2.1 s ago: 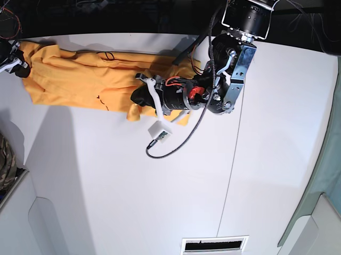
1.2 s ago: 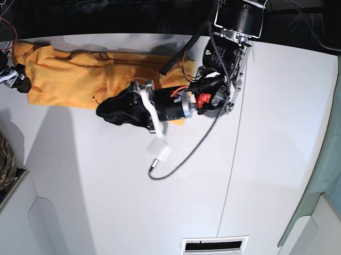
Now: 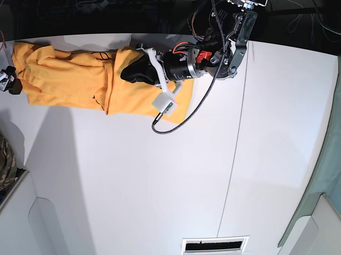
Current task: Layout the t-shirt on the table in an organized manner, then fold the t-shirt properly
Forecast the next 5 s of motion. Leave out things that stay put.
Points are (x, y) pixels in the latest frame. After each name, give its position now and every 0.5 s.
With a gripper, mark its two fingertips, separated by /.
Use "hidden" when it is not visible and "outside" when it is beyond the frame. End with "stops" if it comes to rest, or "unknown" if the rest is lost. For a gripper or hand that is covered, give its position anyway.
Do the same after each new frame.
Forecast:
orange t-shirt: (104, 82) (110, 84) (98, 84) (84, 90) (100, 104) (119, 101) (122, 98) (124, 99) (126, 100) (129, 98) (133, 95)
robot's left gripper: (120, 76)/(120, 75) (121, 76)/(120, 76) (125, 92)/(124, 91) (155, 83)/(154, 83) (144, 70)/(143, 70) (144, 71)/(143, 70) (144, 75)/(143, 74) (169, 95)/(169, 95) (147, 98)/(146, 98) (143, 70)/(142, 70) (153, 98)/(153, 98)
robot's right gripper: (20, 97)/(7, 93) (48, 85)/(36, 82) (29, 86)/(27, 85) (7, 101)/(6, 101) (51, 136)/(49, 136) (140, 104)/(138, 104) (154, 105)/(142, 109) (118, 147)/(118, 147) (94, 177)/(94, 177) (111, 138)/(111, 138) (99, 117)/(99, 117)

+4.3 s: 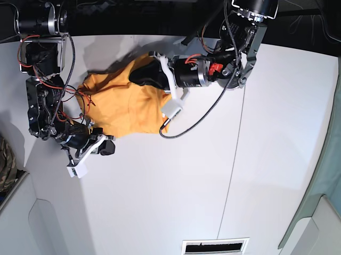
orange t-shirt: (127, 100) (131, 97) (135, 94) (137, 91) (138, 91) (139, 91) (140, 93) (141, 93) (143, 86) (152, 100) (150, 103)
robot's left gripper: (131, 78)/(131, 77) (151, 83)/(150, 83) (154, 108)/(154, 107) (154, 107)/(154, 106) (165, 126)/(164, 125) (154, 97)/(154, 97) (168, 81)/(167, 81) (182, 106)/(181, 105) (218, 88)/(217, 88) (219, 92)/(219, 92) (250, 71)/(250, 71)
robot's right gripper: (113, 153)/(113, 153) (103, 128)/(103, 128) (108, 100)/(108, 100) (127, 84)/(127, 84) (98, 114)/(98, 114) (126, 115)/(126, 115) (135, 105)/(135, 105) (140, 118)/(140, 118) (152, 72)/(152, 72) (162, 94)/(162, 94) (121, 117)/(121, 117)

